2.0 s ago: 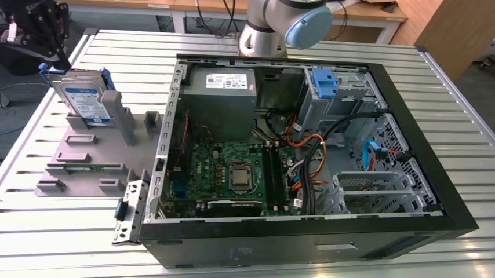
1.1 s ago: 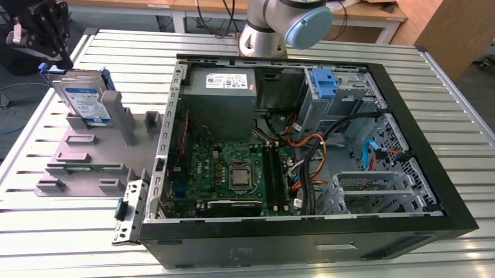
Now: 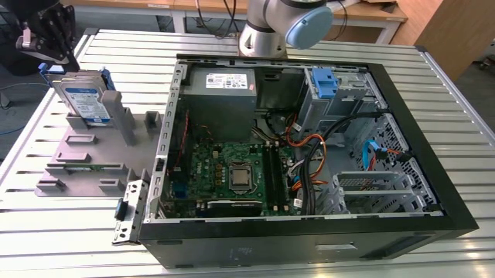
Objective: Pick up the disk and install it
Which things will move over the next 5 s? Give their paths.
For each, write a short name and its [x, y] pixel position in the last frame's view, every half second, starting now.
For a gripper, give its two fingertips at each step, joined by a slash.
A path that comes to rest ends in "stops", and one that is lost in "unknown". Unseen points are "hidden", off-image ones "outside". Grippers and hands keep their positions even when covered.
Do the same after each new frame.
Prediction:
black robot gripper: [73, 72]/[75, 69] [75, 72]/[77, 69] [77, 72]/[78, 69] [75, 72]/[77, 69] [74, 72]/[76, 69] [74, 72]/[76, 69] [72, 73]/[77, 67] [69, 76]/[78, 63] [67, 79]/[80, 59] [68, 82]/[82, 63] [70, 86]/[83, 66]

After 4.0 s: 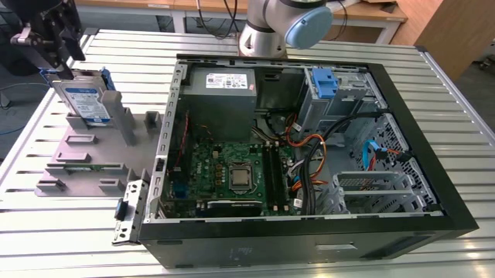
black robot gripper: [67, 79]/[80, 59] [68, 82]/[82, 63] [70, 86]/[83, 66] [72, 89]/[85, 69] [74, 93]/[86, 72] [75, 93]/[85, 75] [76, 92]/[84, 78] [77, 91]/[83, 81] stops

